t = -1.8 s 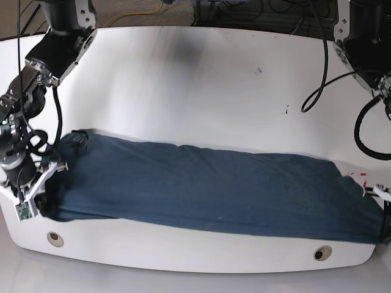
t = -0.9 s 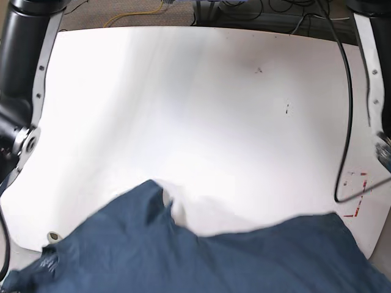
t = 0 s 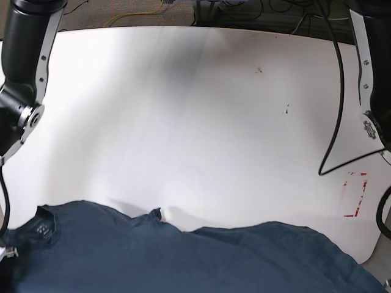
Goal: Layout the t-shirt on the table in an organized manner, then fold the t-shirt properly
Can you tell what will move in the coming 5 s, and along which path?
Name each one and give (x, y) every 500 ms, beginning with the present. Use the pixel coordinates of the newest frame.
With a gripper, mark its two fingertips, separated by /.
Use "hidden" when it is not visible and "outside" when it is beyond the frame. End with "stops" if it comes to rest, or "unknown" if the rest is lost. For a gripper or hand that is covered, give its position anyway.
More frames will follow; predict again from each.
dark blue t-shirt: (182, 258) (189, 209) (197, 164) (198, 150) (200, 137) (200, 128) (200, 123) (199, 120) stops
robot's left gripper: outside (378, 232)/(377, 232) (375, 166)/(374, 166) (376, 129)/(375, 129) (375, 106)/(375, 105) (374, 100)/(373, 100) (369, 108)/(368, 108) (367, 110)/(367, 110) (370, 116)/(352, 107) (379, 127)/(359, 117) (382, 134)/(361, 122)
robot's right gripper: outside (23, 202)/(23, 202) (44, 150)/(44, 150) (54, 121)/(53, 121) (60, 95)/(59, 95) (70, 71)/(69, 71) (75, 61)/(74, 61) (77, 56)/(76, 56) (75, 54)/(74, 54) (85, 49)/(61, 54) (84, 47)/(51, 54)

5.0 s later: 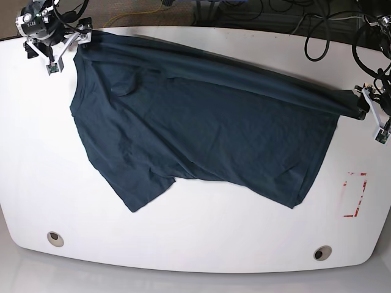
robot's left gripper: (382, 134)/(361, 122) (385, 126)/(365, 114) (384, 125)/(364, 114) (388, 121)/(367, 112) outside/(387, 128) outside/(387, 144) (368, 155)/(366, 155) (361, 134)/(359, 134) (369, 123)/(366, 122) (350, 118)/(350, 117) (343, 114)/(343, 114)
robot's right gripper: (84, 47)/(51, 54) (85, 48)/(52, 54) (102, 48)/(69, 58) (114, 48)/(81, 59) (117, 53)/(84, 64) (92, 77)/(59, 82) (102, 87)/(102, 87) (114, 66)/(108, 68) (119, 65)/(113, 67) (125, 54)/(119, 56) (118, 53)/(116, 53)

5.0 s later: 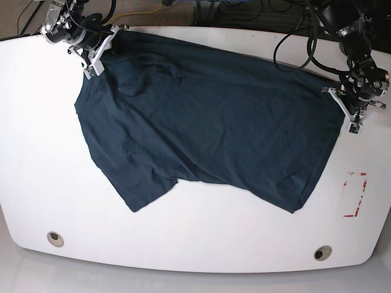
robot's left gripper: (343, 114)/(343, 114) (343, 105)/(342, 105) (341, 94)/(340, 94) (342, 79)/(342, 79) (346, 78)/(345, 78) (353, 82)/(352, 82) (362, 98)/(358, 96) (376, 122)/(358, 117) (379, 157)/(359, 153) (363, 192)/(344, 187) (349, 206)/(331, 202)
robot's right gripper: (118, 53)/(116, 53) (105, 57)/(102, 58) (97, 64)/(95, 65) (93, 62)/(91, 63) (92, 56)/(90, 57) (92, 53)/(90, 53) (96, 54)/(85, 59) (105, 62)/(81, 73) (91, 113)/(65, 122) (98, 165)/(74, 173) (117, 179)/(95, 181)

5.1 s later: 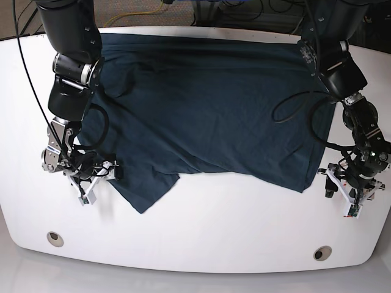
dark blue t-shirt: (200, 112) (200, 112) (200, 112) (200, 112) (200, 112) (200, 112) (200, 112) (200, 112) (200, 115) (200, 121) (200, 121)
robot's left gripper: (346, 203)/(328, 199) (343, 203)/(325, 199) (343, 203)/(325, 199) (333, 188)/(316, 184) (321, 195)/(303, 194) (318, 191)/(299, 191) (312, 189)/(293, 189) (305, 188)/(304, 188) (310, 191)/(310, 191) (317, 204)/(316, 204) (326, 205)/(326, 205)
robot's right gripper: (119, 178)/(98, 180) (121, 175)/(101, 175) (123, 176)/(112, 176) (117, 175)/(117, 175) (117, 175)/(117, 175) (118, 175)/(117, 175) (118, 175)/(117, 175) (118, 175)/(117, 175) (113, 179)/(113, 179) (104, 188)/(103, 188) (92, 185)/(92, 186)

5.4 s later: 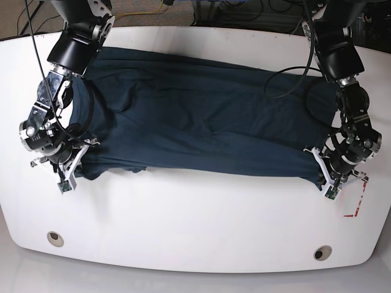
dark blue t-shirt: (199, 115) (199, 103) (199, 100) stops
robot's left gripper: (322, 185)/(321, 185) (330, 159)/(329, 159) (333, 151)/(332, 151) (333, 141)/(331, 140) (344, 142)/(326, 134) (355, 167)/(335, 158) (352, 170)/(332, 161) (351, 167)/(331, 158) (349, 161)/(329, 151) (349, 162)/(329, 152) (347, 157)/(328, 148)
robot's right gripper: (78, 169)/(78, 170) (80, 140)/(79, 140) (86, 115)/(85, 115) (94, 100)/(91, 100) (105, 92)/(73, 101) (107, 109)/(80, 116) (120, 129)/(94, 136) (125, 123)/(106, 127) (115, 129)/(114, 129) (112, 124)/(111, 124) (125, 94)/(124, 94)

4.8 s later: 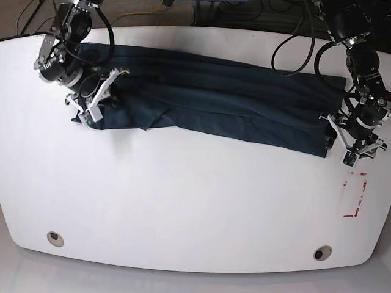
robot's left gripper: (349, 161)/(329, 152) (347, 156)/(328, 147) (346, 152)/(327, 143) (343, 146)/(324, 137) (335, 134)/(317, 126) (335, 133)/(317, 125) (335, 133)/(317, 125) (336, 133)/(317, 125) (339, 134)/(321, 126) stops
robot's right gripper: (121, 107)/(121, 107) (125, 85)/(125, 85) (129, 73)/(122, 76) (110, 81)/(87, 88) (134, 88)/(111, 96) (139, 89)/(120, 96) (140, 91)/(139, 92) (158, 67)/(137, 78) (159, 62)/(141, 80) (153, 82)/(138, 94) (168, 65)/(155, 75)

